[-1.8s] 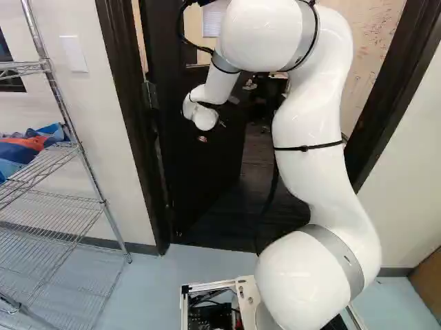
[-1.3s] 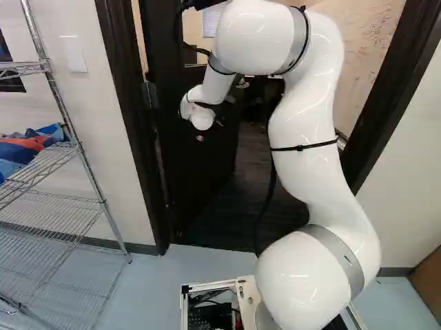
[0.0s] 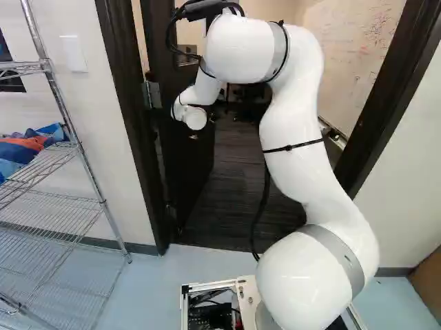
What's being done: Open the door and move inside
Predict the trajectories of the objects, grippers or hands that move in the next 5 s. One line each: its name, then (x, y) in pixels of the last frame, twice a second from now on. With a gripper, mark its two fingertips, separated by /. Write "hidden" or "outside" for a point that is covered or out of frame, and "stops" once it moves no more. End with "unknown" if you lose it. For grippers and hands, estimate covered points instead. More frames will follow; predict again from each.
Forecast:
dark wooden door: (185, 109) (179, 107) (174, 106) (170, 105) stops
robot's right gripper: (190, 107)/(211, 115) (185, 107)/(207, 114) (180, 107)/(202, 112) (179, 107)/(202, 111) (183, 107)/(205, 112) (191, 108)/(213, 113) (196, 111)/(219, 115) (199, 114)/(224, 117) (202, 117)/(228, 118) (206, 120)/(233, 121) (211, 124)/(239, 123)

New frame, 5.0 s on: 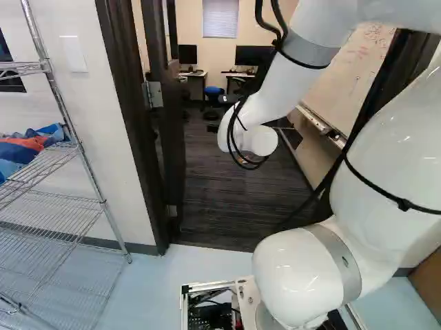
dark wooden door: (168, 105) (168, 105) (168, 105) (168, 105) (168, 105) (168, 105) (168, 106) (166, 109) (163, 114) (148, 122) (126, 136)
robot's right gripper: (211, 124)/(239, 123) (215, 126)/(243, 125) (218, 131)/(246, 129) (224, 141)/(253, 139) (227, 148)/(257, 146) stops

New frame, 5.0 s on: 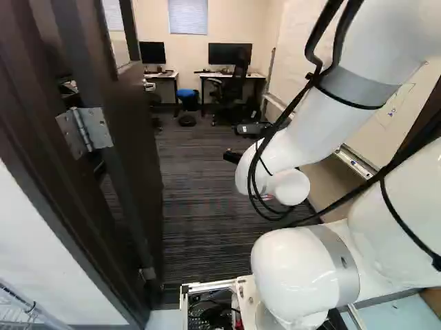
dark wooden door: (126, 136) (112, 148) (94, 160) (78, 169) (65, 177) (57, 184) (50, 192) (41, 204) (30, 226) (20, 257) (13, 290)

